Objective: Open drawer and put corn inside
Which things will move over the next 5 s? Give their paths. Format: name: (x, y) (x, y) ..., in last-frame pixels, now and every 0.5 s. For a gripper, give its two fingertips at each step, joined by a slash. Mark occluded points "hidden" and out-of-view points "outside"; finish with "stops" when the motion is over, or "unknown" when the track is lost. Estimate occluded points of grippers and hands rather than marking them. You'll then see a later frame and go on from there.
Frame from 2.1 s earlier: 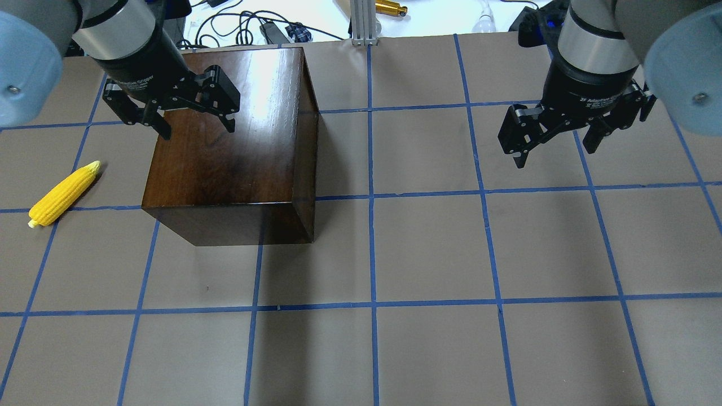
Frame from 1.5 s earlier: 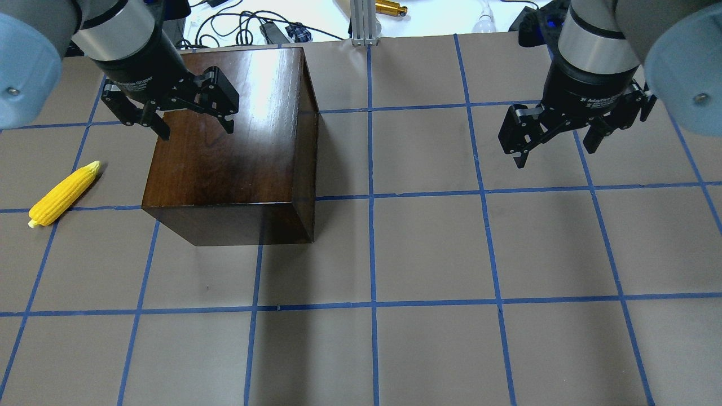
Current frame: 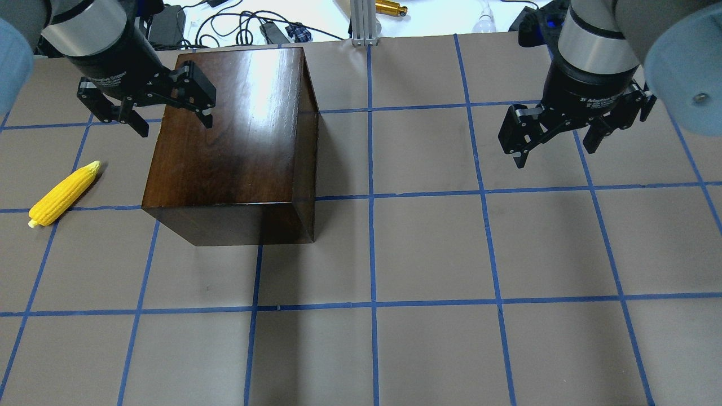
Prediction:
robot's left gripper: (149, 131)/(207, 122) (88, 132)/(144, 123) (23, 144)/(74, 138) (37, 153)/(81, 148) (68, 162)/(107, 157) (97, 154)/(129, 147) (120, 144)/(148, 138) (133, 144)/(161, 138) (140, 147)/(167, 142) stops

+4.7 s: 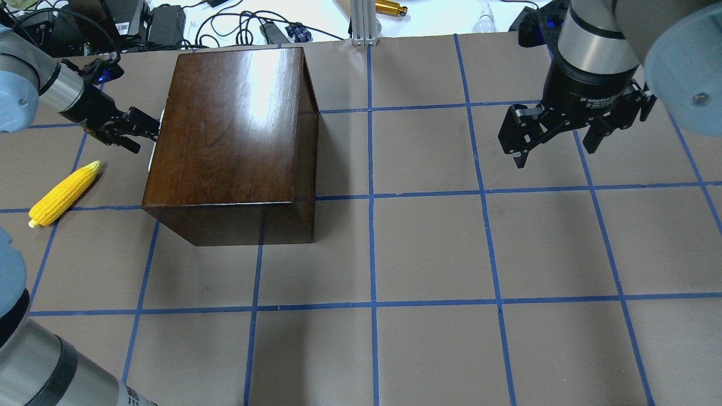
wooden drawer with pale interior: (197, 145) (194, 145) (185, 146) (175, 147) (164, 148) (158, 148) (150, 148) (144, 149) (141, 149) stops
robot's left gripper: (142, 150)/(168, 144) (138, 151)/(165, 145) (128, 155)/(155, 149) (113, 160)/(140, 153) (103, 161)/(131, 153) (97, 162)/(125, 155) (87, 165)/(115, 156) (78, 168)/(107, 159) (69, 165)/(99, 155) (34, 164)/(70, 158) (15, 173)/(54, 172)

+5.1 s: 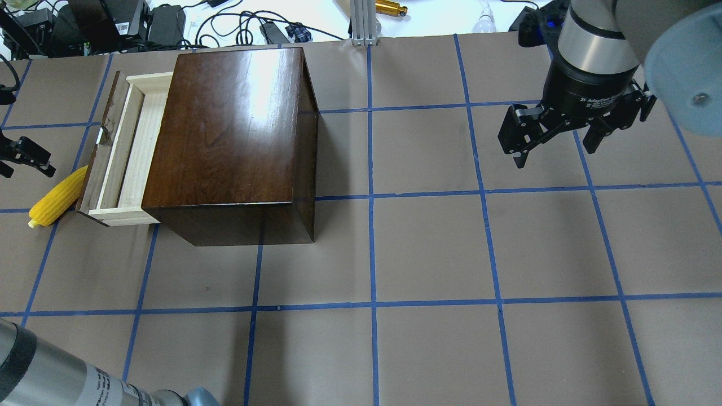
yellow corn cob: (64, 194) (64, 194) (64, 194) (64, 194) (63, 193) (55, 188) (54, 187) (41, 176) (14, 157) (2, 136) (32, 132)
robot's left gripper: (15, 178)/(53, 178) (30, 194)/(65, 196) (44, 200)/(77, 203) (51, 204)/(83, 207) (56, 205)/(82, 208) (66, 207)/(74, 208) (68, 207)/(70, 207) (59, 197)/(60, 198) (28, 182)/(30, 182) (9, 172)/(11, 172) (66, 146)/(68, 146)

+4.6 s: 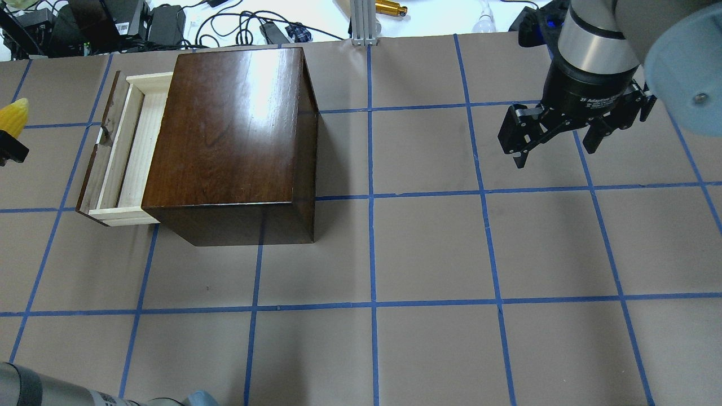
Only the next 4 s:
yellow corn cob: (0, 132) (39, 132) (78, 133) (116, 133) (128, 159) stops
robot's left gripper: (13, 168)/(15, 168) (76, 144)/(78, 144) (115, 139)/(118, 139) (105, 140)/(134, 139) (94, 136)/(136, 134) (93, 123)/(140, 119) (132, 124)/(185, 117) (173, 132)/(229, 127) (177, 133)/(233, 128)

